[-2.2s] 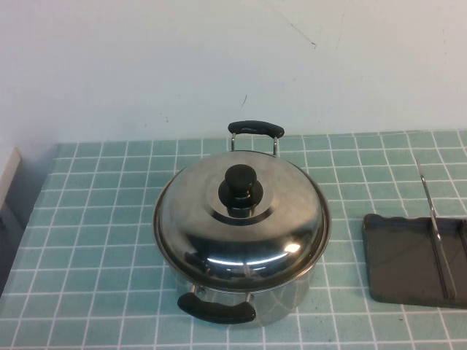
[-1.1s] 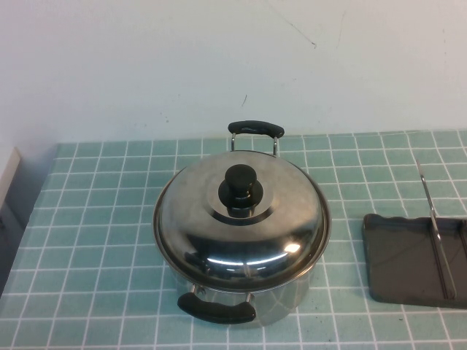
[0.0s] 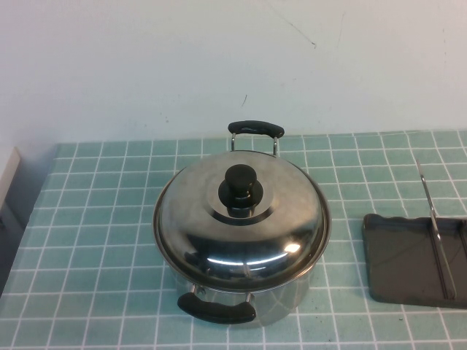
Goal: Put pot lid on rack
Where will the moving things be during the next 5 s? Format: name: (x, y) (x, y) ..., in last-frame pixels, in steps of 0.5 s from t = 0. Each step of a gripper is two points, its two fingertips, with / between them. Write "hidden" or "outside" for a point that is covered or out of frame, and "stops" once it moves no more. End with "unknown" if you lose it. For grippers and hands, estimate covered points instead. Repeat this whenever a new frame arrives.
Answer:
steel pot lid with black knob: (242, 218) (242, 218) (242, 218) (242, 218) (243, 216) (254, 213) (280, 207) (305, 201) (319, 195) (313, 182) (309, 177)
robot's left gripper: outside outside (143, 149)/(154, 155) (199, 110)/(247, 130) (228, 118)/(258, 128) (237, 77)/(260, 88) (270, 73)/(288, 81) (278, 79)/(296, 87) (265, 49)/(283, 57) (264, 48)/(282, 57) (261, 45)/(281, 55)
robot's right gripper: outside outside outside outside outside outside outside outside outside (436, 162)/(435, 171) (427, 127)/(424, 137)

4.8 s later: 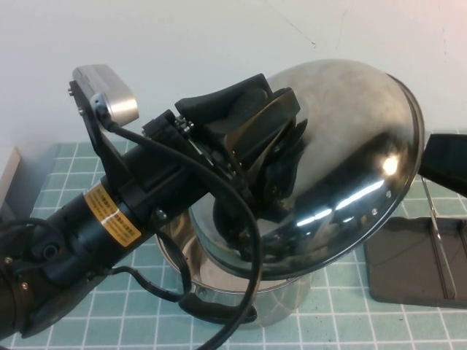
steel pot lid with black knob: (307, 171) (318, 187) (343, 200) (402, 165) (460, 143) (454, 177) (456, 197) (461, 211) stops
robot's left gripper: (255, 39)/(274, 48) (261, 45)/(281, 57) (295, 74)/(316, 87) (276, 89)/(314, 106) (198, 126)/(199, 127) (190, 138)/(190, 138) (175, 147)/(175, 147) (104, 187)/(104, 187) outside outside outside
robot's right gripper: (427, 129)/(424, 140) (427, 127)/(423, 137) (376, 154)/(378, 160) (387, 118)/(389, 117) (464, 130)/outside (434, 149)/(442, 146) (435, 148)/(453, 141) outside outside outside outside

